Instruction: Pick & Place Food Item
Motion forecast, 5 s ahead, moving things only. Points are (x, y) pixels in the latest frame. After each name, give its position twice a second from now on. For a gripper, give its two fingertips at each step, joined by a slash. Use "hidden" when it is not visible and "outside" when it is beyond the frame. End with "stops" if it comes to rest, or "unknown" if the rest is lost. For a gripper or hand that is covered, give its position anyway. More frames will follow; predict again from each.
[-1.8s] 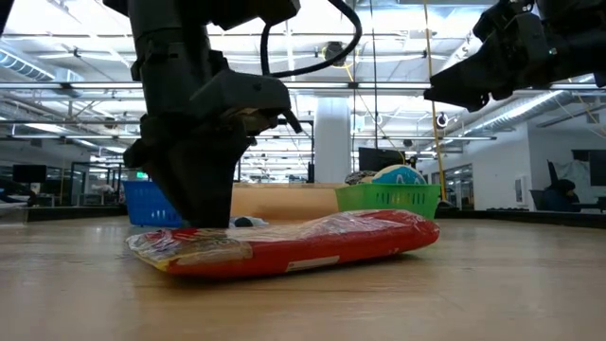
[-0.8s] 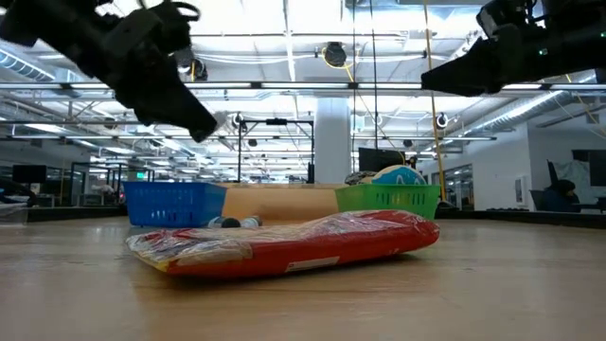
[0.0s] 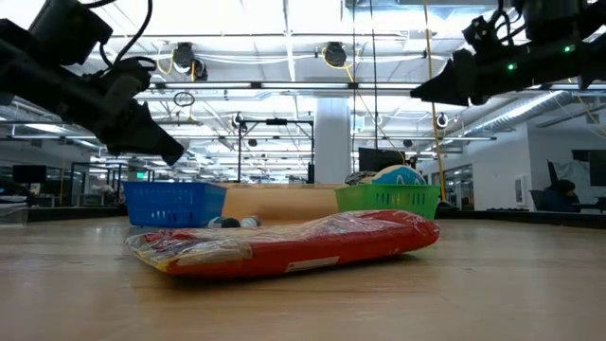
robot's left gripper: (182, 151)/(184, 149) (181, 156)/(183, 155) (182, 154)/(183, 154) (182, 155)/(183, 154) (178, 157)/(181, 155) (174, 175)/(178, 172) (187, 183)/(192, 180) (183, 189)/(194, 184) (232, 139)/(239, 131) (250, 161)/(247, 155) (224, 230)/(206, 239)
robot's right gripper: (414, 91)/(422, 95) (405, 108)/(415, 112) (402, 92)/(412, 99) (401, 87)/(412, 96) (402, 87)/(412, 96) (402, 87)/(412, 94) (403, 97)/(413, 102) (403, 104)/(414, 108) stops

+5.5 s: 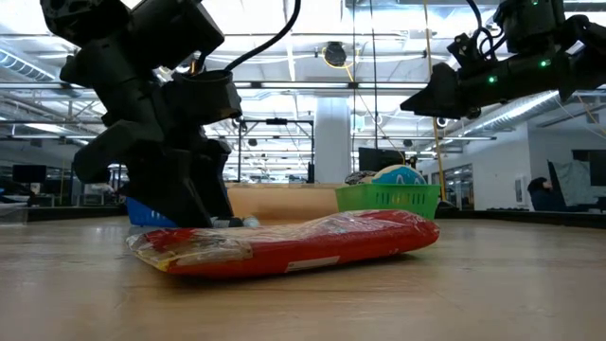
small dropper bottle: (224, 224) (224, 225) (235, 169) (233, 107) (205, 115) hidden hidden hidden hidden hidden hidden
robot's left gripper: (232, 228)/(212, 239) (228, 232)/(220, 234) (239, 191)/(236, 190) (246, 97)/(247, 94) (208, 120)/(212, 118) (190, 153)/(197, 152) (186, 191)/(192, 190) (177, 197)/(195, 196) (203, 159)/(219, 156) (236, 101)/(248, 96) (244, 99)/(254, 93)
robot's right gripper: (404, 106)/(415, 111) (404, 106)/(415, 111) (402, 104)/(411, 110) (401, 107)/(410, 113) (403, 114)/(410, 120) (404, 117)/(411, 122) (404, 117)/(411, 123) (405, 122)/(412, 127) (405, 121)/(412, 126) (397, 83)/(389, 99) (383, 176)/(351, 168)

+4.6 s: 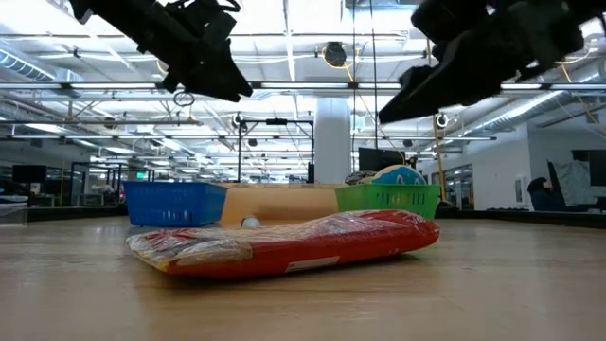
red food packet: (284, 243) (284, 243) (274, 246) (261, 238) (251, 232) (251, 232) (251, 232) (252, 233) (253, 233) (280, 177) (294, 156)
robot's right gripper: (397, 97)/(382, 110) (379, 184)/(344, 175) (366, 238)/(345, 231) (326, 211)/(326, 211) (285, 127)/(285, 127) (360, 124)/(346, 117) (383, 209)/(348, 189) (379, 222)/(357, 211) (374, 219)/(372, 218) (352, 122)/(352, 122) (338, 47)/(338, 47)

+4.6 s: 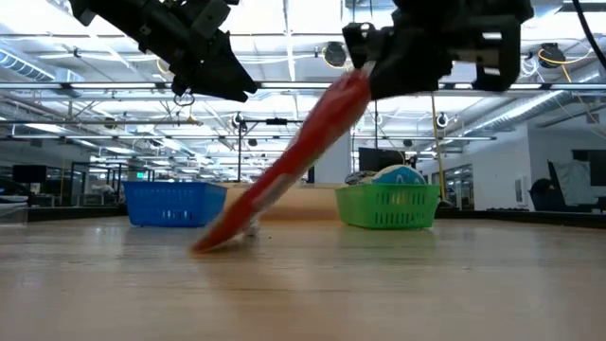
red food packet: (287, 163) (296, 154) (306, 146) (315, 137) (294, 160) (272, 182) (268, 194) (276, 199) (284, 204) stops
robot's left gripper: (248, 99)/(257, 90) (248, 98)/(257, 90) (249, 98)/(258, 89) (251, 94)/(260, 85) (251, 94)/(260, 85) (251, 94)/(260, 85) (251, 94)/(260, 85) (251, 94)/(260, 85) (251, 94)/(260, 85) (251, 94)/(260, 85) (259, 79)/(269, 67)
robot's right gripper: (351, 100)/(351, 100) (334, 39)/(334, 39) (333, 37)/(333, 37) (326, 85)/(326, 85) (290, 112)/(290, 112) (289, 148)/(289, 148) (315, 165)/(315, 165) (342, 181)/(342, 181) (339, 172)/(341, 168) (359, 75)/(355, 88) (408, 60)/(397, 73)

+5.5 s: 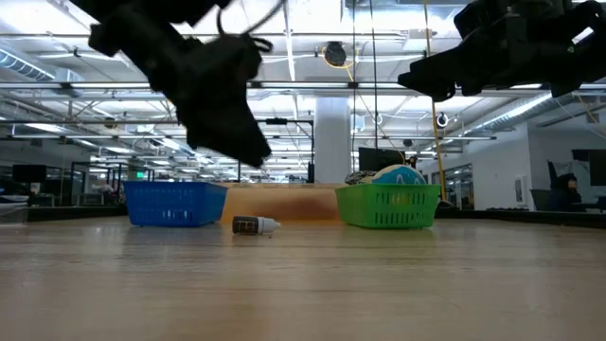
small dropper bottle: (256, 225) (255, 225) (255, 225) (257, 217) (264, 195) (270, 174) (241, 148) hidden hidden hidden hidden
blue plastic basket: (175, 204) (175, 204) (175, 204) (177, 204) (181, 204) (186, 204) (188, 204) (188, 204) (176, 204) stops
robot's left gripper: (262, 159)/(270, 148) (254, 213)/(259, 214) (247, 225)/(253, 228) (258, 229)/(263, 234) (258, 234)/(260, 236) (262, 220)/(264, 221) (256, 149)/(257, 149) (175, 169)/(176, 171) (193, 184)/(194, 184) (186, 180)/(188, 181) (186, 187)/(189, 188)

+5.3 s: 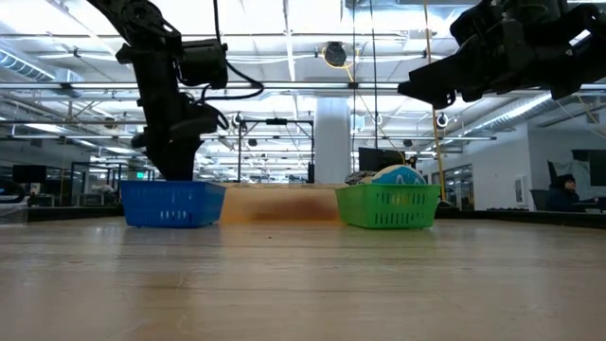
robot's left gripper: (178, 189)/(188, 189) (188, 117)/(200, 108) (162, 89)/(157, 70) (152, 95)/(135, 78) (148, 86)/(126, 68) (148, 85)/(126, 67) (149, 81)/(127, 63) stops
robot's right gripper: (410, 73)/(399, 85) (411, 78)/(400, 92) (411, 84)/(405, 98) (443, 50)/(436, 66) (476, 47)/(465, 63) (466, 86)/(458, 99) (466, 94)/(458, 108) stops

